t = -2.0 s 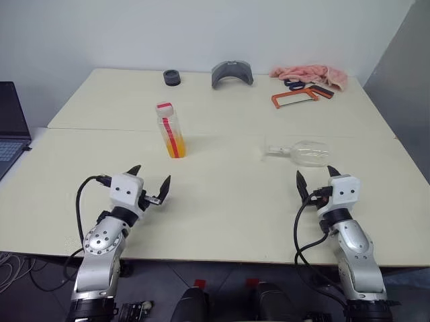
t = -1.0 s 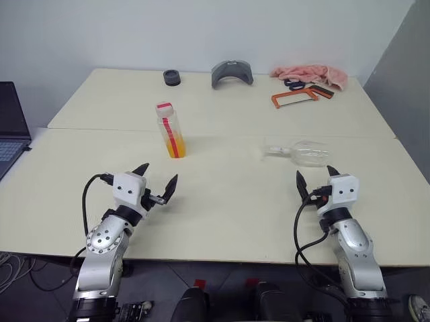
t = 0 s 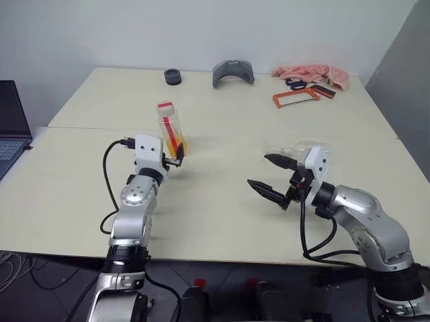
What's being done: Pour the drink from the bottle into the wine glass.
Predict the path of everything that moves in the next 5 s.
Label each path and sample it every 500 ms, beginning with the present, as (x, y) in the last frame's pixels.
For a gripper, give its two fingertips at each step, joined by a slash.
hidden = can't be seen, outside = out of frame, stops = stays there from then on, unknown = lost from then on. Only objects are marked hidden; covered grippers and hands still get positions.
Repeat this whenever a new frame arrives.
clear bottle of orange drink: (172, 133) (172, 133) (172, 133) (172, 133) (178, 133) (198, 138) (237, 165) (246, 175) (243, 176) (242, 180) (240, 177)
white bottle cap with red stripe: (165, 109) (165, 109) (165, 109) (165, 108) (172, 108) (192, 114) (236, 140) (247, 150) (245, 152) (246, 158) (243, 155)
left gripper: (151, 138)/(181, 142) (156, 125)/(187, 127) (153, 116)/(184, 117) (155, 115)/(184, 116) (165, 116)/(186, 117) (186, 120)/(207, 123) (242, 147)/(252, 158) (256, 160)/(261, 175) (253, 159)/(259, 174) (254, 165)/(258, 182) (253, 161)/(256, 177)
right gripper: (247, 180)/(264, 156) (247, 182)/(262, 156) (245, 180)/(259, 154) (244, 178)/(259, 152) (246, 178)/(260, 152) (249, 175)/(265, 149) (245, 164)/(263, 137) (228, 159)/(245, 135) (229, 152)/(240, 138) (238, 168)/(241, 146) (241, 165)/(249, 139)

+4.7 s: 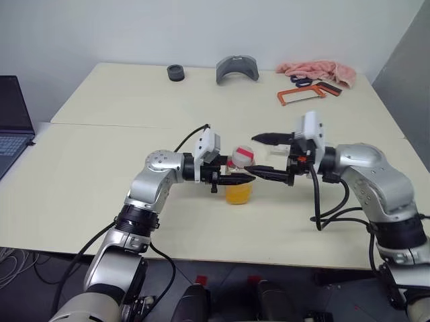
right gripper: (244, 168)/(251, 138) (239, 164)/(248, 140) (233, 160)/(244, 142) (227, 162)/(236, 146) (228, 156)/(247, 139) (229, 150)/(257, 132) (229, 154)/(249, 137) (231, 159)/(244, 139) (234, 160)/(254, 131) (229, 158)/(252, 131) (237, 165)/(260, 138)

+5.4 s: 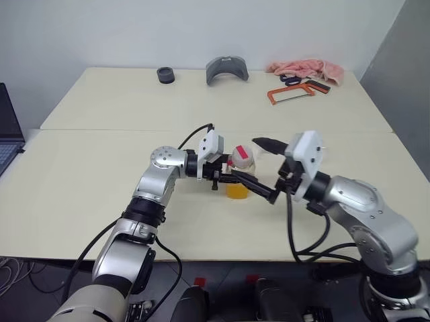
white bottle cap with red stripe: (243, 155) (243, 155) (242, 154) (242, 154) (242, 154) (242, 154) (242, 154) (241, 155) (241, 155) (241, 154) (259, 151)
right gripper: (231, 170)/(252, 140) (230, 158)/(253, 131) (234, 161)/(257, 135) (236, 162)/(258, 137) (238, 163)/(260, 138) (240, 165)/(262, 139) (241, 168)/(263, 141) (236, 174)/(256, 145) (229, 166)/(248, 140) (230, 162)/(244, 142) (247, 156)/(262, 142)

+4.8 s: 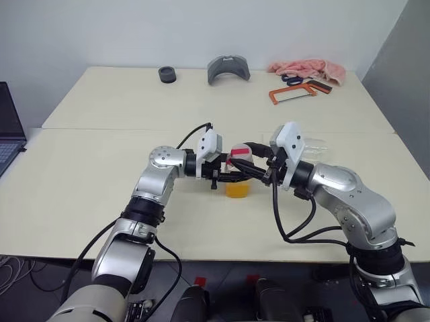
clear bottle of orange drink: (239, 173) (236, 174) (207, 152) (177, 131) (157, 123) (152, 124) (152, 124) (152, 125) (150, 125) (146, 126) (143, 126)
white bottle cap with red stripe: (241, 153) (286, 147) hidden hidden hidden hidden hidden (322, 200) hidden hidden (317, 197)
clear wine glass: (296, 149) (300, 150) (299, 150) (298, 149) (296, 149) (296, 149) (296, 149) (295, 149) (292, 148) (289, 147) (287, 145)
left gripper: (250, 158)/(253, 176) (248, 160)/(252, 176) (210, 138)/(220, 149) (171, 115)/(188, 122) (146, 107)/(166, 111) (139, 115)/(168, 120) (138, 133)/(168, 137) (151, 162)/(175, 169) (181, 167)/(196, 185) (197, 168)/(208, 191) (200, 171)/(210, 194)
right gripper: (229, 159)/(243, 144) (274, 151)/(290, 140) (253, 156)/(270, 140) (231, 161)/(250, 141) (207, 158)/(227, 138) (201, 158)/(221, 137) (209, 172)/(230, 153) (241, 176)/(263, 169) (271, 155)/(282, 168) (279, 140)/(282, 160) (270, 136)/(274, 154)

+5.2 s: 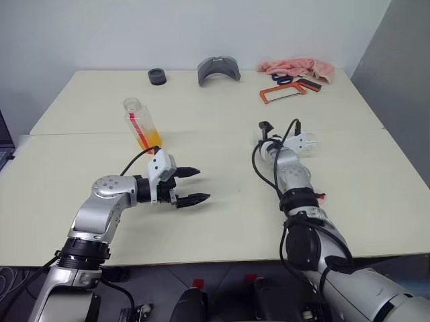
clear wine glass: (287, 144) (291, 144) (295, 144) (293, 141) (289, 137) (286, 133) (253, 140) (228, 135) (216, 133) (215, 136) (215, 138)
left gripper: (201, 172)/(211, 195) (201, 172)/(211, 196) (202, 173)/(212, 197) (203, 174)/(213, 198) (205, 175)/(214, 199) (206, 175)/(215, 199) (199, 175)/(210, 198) (184, 166)/(200, 186) (171, 153)/(191, 173) (163, 143)/(185, 164) (154, 139)/(178, 158)
right gripper: (266, 135)/(270, 153) (267, 137)/(271, 151) (274, 138)/(277, 148) (273, 140)/(277, 145) (270, 139)/(275, 141) (267, 138)/(274, 137) (244, 148)/(251, 148) (224, 147)/(232, 146) (211, 148)/(222, 143) (208, 155)/(223, 145) (209, 166)/(227, 150)

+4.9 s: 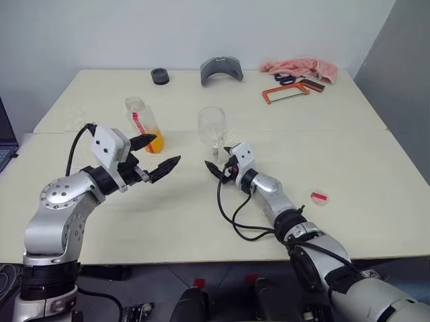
clear bottle of orange drink: (146, 125) (149, 125) (153, 124) (155, 123) (155, 123) (156, 123) (163, 114) (178, 97) (187, 89) (189, 86) (191, 82)
left gripper: (157, 135)/(181, 156) (140, 152)/(167, 164) (129, 151)/(156, 159) (132, 136)/(158, 144) (139, 125)/(164, 133) (142, 120)/(164, 127) (151, 113)/(170, 119) (167, 93)/(184, 105) (179, 80)/(191, 99) (185, 76)/(191, 96) (191, 72)/(190, 93)
right gripper: (205, 161)/(224, 147) (225, 187)/(239, 164) (225, 199)/(238, 169) (220, 198)/(233, 169) (217, 193)/(232, 164) (213, 188)/(229, 159) (212, 177)/(230, 149) (220, 162)/(242, 138) (228, 150)/(252, 129) (237, 149)/(259, 127) (245, 148)/(265, 125)

